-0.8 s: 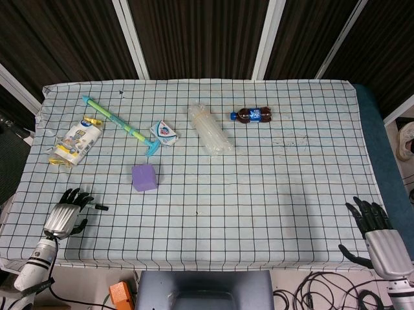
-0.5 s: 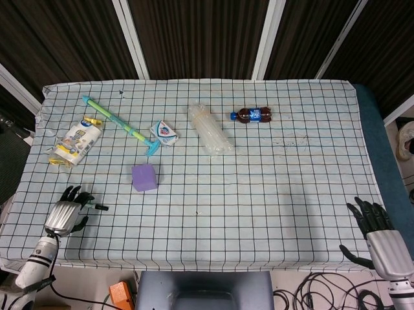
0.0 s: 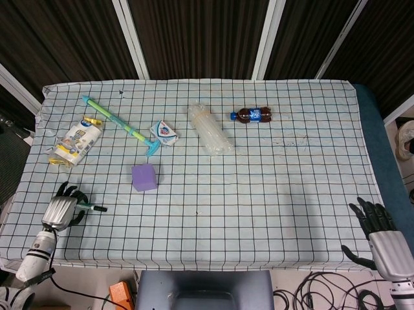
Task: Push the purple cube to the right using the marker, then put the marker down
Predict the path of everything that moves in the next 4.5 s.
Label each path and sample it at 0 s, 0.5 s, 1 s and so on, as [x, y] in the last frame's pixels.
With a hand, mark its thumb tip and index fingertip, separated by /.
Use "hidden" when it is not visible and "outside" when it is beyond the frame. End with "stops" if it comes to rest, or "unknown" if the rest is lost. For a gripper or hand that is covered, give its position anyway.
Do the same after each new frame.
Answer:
green marker with black cap: [86, 206] [90, 203] [92, 192] [97, 184] [113, 183] [143, 181] [170, 182] [152, 191] [137, 198] [135, 191]
purple cube: [144, 178] [144, 178] [144, 178] [144, 178] [146, 177] [173, 174] [194, 171] [198, 170] stops
left robot hand: [83, 211]/[87, 202] [87, 206]/[88, 200] [90, 195]/[90, 190] [94, 188]/[95, 183] [110, 186]/[111, 181] [140, 184]/[141, 179] [168, 186]/[169, 180] [149, 194]/[150, 188] [135, 200]/[137, 195] [110, 207]/[109, 180]
right robot hand: [342, 245]/[350, 204] [345, 245]/[354, 203] [344, 246]/[353, 204] [343, 247]/[351, 205] [342, 249]/[349, 207] [343, 250]/[349, 207] [344, 250]/[351, 208] [343, 251]/[349, 208] [338, 250]/[344, 208] [337, 251]/[341, 208]

